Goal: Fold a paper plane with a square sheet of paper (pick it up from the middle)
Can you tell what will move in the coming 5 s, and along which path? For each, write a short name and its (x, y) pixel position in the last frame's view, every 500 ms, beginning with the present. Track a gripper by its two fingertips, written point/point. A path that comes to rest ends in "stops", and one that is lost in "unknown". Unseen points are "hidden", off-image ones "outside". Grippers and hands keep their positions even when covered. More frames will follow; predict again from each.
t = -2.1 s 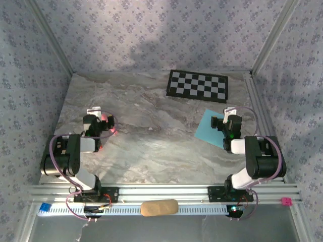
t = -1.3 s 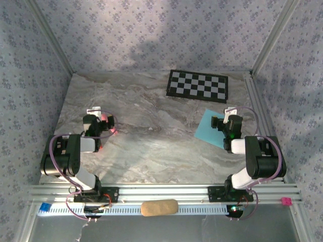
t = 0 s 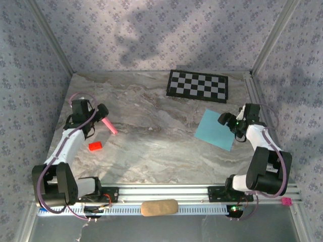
light blue paper sheet: (216, 130) (216, 130) (197, 131) (176, 132) (167, 134) (167, 134) (161, 133) (158, 135) stops
robot's left gripper: (88, 119)/(103, 109) (101, 122)/(113, 112) (101, 124)/(113, 115) (98, 128)/(111, 119) (104, 129)/(117, 121) (112, 129)/(124, 122) (118, 126)/(130, 120) (132, 126)/(146, 123) (149, 127)/(163, 127) (161, 130)/(175, 132) (152, 132)/(166, 133)
robot's right gripper: (221, 120)/(232, 129) (215, 124)/(224, 131) (200, 128)/(210, 131) (172, 132)/(183, 133) (163, 130)/(173, 133) (169, 129)/(178, 132) (164, 131)/(171, 136) (176, 117)/(187, 124) (195, 118)/(206, 127) (195, 121)/(207, 130) (193, 125)/(205, 133)

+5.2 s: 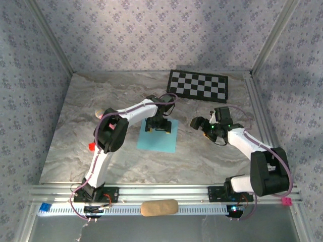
light blue paper sheet: (158, 135) (158, 135) (158, 135) (158, 135) (158, 134) (161, 130) (164, 123) (168, 127) (172, 130) (176, 134) (175, 134)
robot's left gripper: (152, 132)/(166, 133) (152, 133)/(166, 134) (152, 133)/(166, 135) (152, 134)/(165, 135) (155, 133)/(165, 134) (156, 132)/(162, 133) (160, 122)/(165, 122) (167, 123)/(172, 122) (172, 127)/(176, 125) (171, 133)/(175, 131) (168, 136)/(174, 133)
robot's right gripper: (191, 125)/(203, 134) (191, 124)/(203, 132) (191, 123)/(202, 131) (191, 123)/(202, 131) (192, 121)/(204, 129) (197, 119)/(210, 127) (207, 118)/(218, 129) (206, 117)/(215, 128) (200, 118)/(209, 129) (184, 118)/(193, 125) (183, 121)/(190, 126)

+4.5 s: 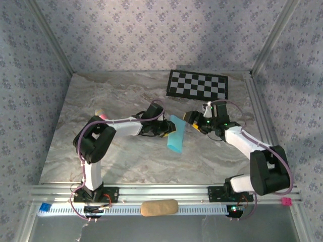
robot's left gripper: (171, 133)/(175, 131) (168, 136)/(174, 133) (165, 135)/(173, 133) (161, 134)/(170, 131) stops
robot's right gripper: (184, 118)/(193, 125) (183, 121)/(190, 126) (183, 121)/(190, 126) (183, 121)/(191, 126) (183, 122)/(191, 127) (183, 123)/(191, 129) (184, 124)/(192, 130) (184, 124)/(192, 130) (184, 124)/(192, 130) (185, 127)/(190, 130) (185, 128)/(189, 131)

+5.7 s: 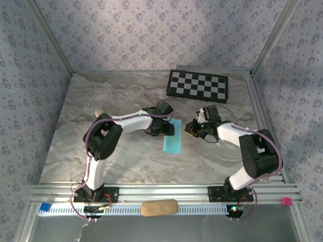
robot's left gripper: (161, 135)/(171, 134) (161, 135)/(171, 134) (161, 135)/(171, 134) (161, 135)/(171, 134) (161, 135)/(171, 134) (161, 130)/(167, 129) (171, 127)/(171, 127) (169, 134)/(169, 134) (167, 136)/(167, 136) (171, 139)/(172, 139) (168, 143)/(168, 143)
robot's right gripper: (184, 130)/(185, 131) (179, 134)/(179, 134) (177, 135)/(177, 135) stops

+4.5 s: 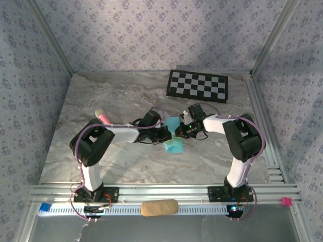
robot's left gripper: (172, 139)/(172, 138) (168, 143)/(168, 143) (170, 144)/(171, 143) (167, 150)/(167, 149) (168, 149)/(169, 148) (165, 152)/(166, 152) (170, 144)/(171, 143) (168, 150)/(169, 149) (166, 155)/(167, 155) (165, 131)/(166, 131) (167, 132)/(168, 132)

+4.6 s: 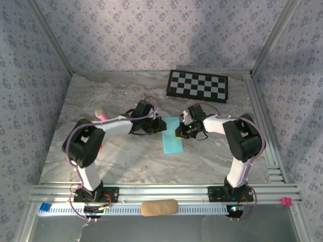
robot's left gripper: (166, 129)/(167, 129) (165, 134)/(167, 133) (164, 131)/(166, 130) (164, 128)/(165, 127) (166, 125)/(166, 124) (165, 125)/(166, 125) (163, 122)/(163, 122) (163, 120)/(164, 120) (163, 119)/(163, 119) (162, 117)/(162, 117) (159, 114)/(159, 114)

